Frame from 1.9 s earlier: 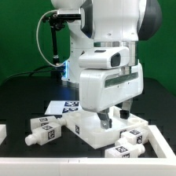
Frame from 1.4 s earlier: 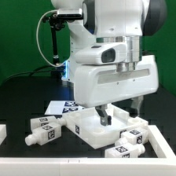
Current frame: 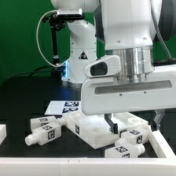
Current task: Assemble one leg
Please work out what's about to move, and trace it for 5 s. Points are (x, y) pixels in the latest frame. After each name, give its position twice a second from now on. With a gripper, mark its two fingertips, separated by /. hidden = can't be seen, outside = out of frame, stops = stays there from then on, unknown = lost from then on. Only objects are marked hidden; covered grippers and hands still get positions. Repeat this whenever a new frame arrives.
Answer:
white table leg with tags: (124, 153) (124, 153) (124, 153) (124, 150) (124, 139) (125, 128) (122, 111) (112, 107) (103, 102) (96, 99) (67, 96)
gripper: (118, 133)/(151, 130) (117, 138)/(149, 141) (114, 146)/(146, 148) (109, 154)/(139, 158) (116, 155)/(133, 157) (122, 144)/(136, 146) (119, 112)/(133, 113) (119, 114)/(132, 115) (93, 102)/(104, 102) (94, 103)/(105, 103) (56, 95)/(67, 94)

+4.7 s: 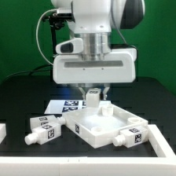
white table leg with tags: (93, 98) (49, 95) (42, 102) (34, 109) (35, 111) (37, 111) stops
gripper: (87, 99)/(98, 99) (43, 97)/(53, 97) (41, 102)/(51, 102) (27, 110)/(37, 110) (31, 105)/(53, 103) (64, 98)/(90, 99) (73, 106)/(100, 107) (93, 107)/(120, 110) (111, 117)/(138, 121) (122, 126)/(150, 131) (120, 132)/(148, 138)

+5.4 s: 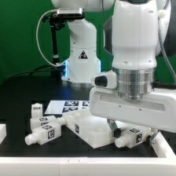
white table leg with tags: (133, 137) (133, 137) (133, 137) (134, 137) (139, 109) (144, 88) (145, 90) (145, 99) (145, 107) (145, 111) (145, 111)
gripper: (119, 138)/(147, 145) (117, 139)/(145, 146) (119, 139)/(146, 146) (126, 141)/(139, 144) (123, 114)/(137, 115) (136, 87)/(148, 87) (137, 90)/(149, 91) (138, 109)/(148, 111) (137, 114)/(147, 116) (134, 113)/(152, 117) (121, 96)/(146, 97)

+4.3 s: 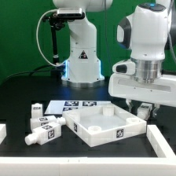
white square tabletop: (104, 124) (104, 124) (104, 124) (104, 124) (104, 124) (104, 124) (104, 124) (104, 124) (104, 125) (104, 127) (109, 132)
gripper: (136, 114)/(150, 116) (126, 97)/(150, 99) (120, 97)/(146, 96) (116, 101)/(141, 100) (82, 112)/(106, 111) (72, 116)/(96, 114) (65, 129)/(89, 127) (69, 130)/(84, 128) (75, 129)/(78, 129) (69, 126)/(72, 126) (75, 126)/(78, 126)

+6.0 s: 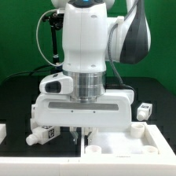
white table leg with tags: (37, 111) (37, 111) (37, 111) (37, 111) (37, 111) (37, 111) (37, 111) (37, 111) (40, 109) (44, 107) (57, 99)
gripper: (80, 145)/(83, 145) (80, 145)/(83, 146) (66, 123)/(91, 123) (51, 106)/(79, 106) (45, 104)/(71, 104) (34, 97)/(59, 97) (27, 107)/(52, 105) (26, 108)/(50, 107) (27, 112)/(50, 112) (33, 112)/(43, 112) (51, 86)/(62, 85)

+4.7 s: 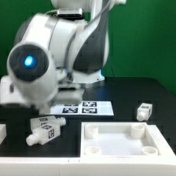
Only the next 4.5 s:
white table leg with tags: (45, 106) (66, 95) (86, 83) (92, 80) (114, 90) (125, 94) (136, 110) (145, 123) (150, 129) (150, 134)
gripper: (38, 107)/(48, 106) (49, 91)/(60, 90) (70, 86)/(82, 86) (84, 76)/(97, 76) (104, 84)/(118, 83) (120, 88)/(135, 88) (127, 102)/(143, 101) (141, 117)/(156, 117) (145, 121)/(160, 121) (143, 127)/(157, 127)

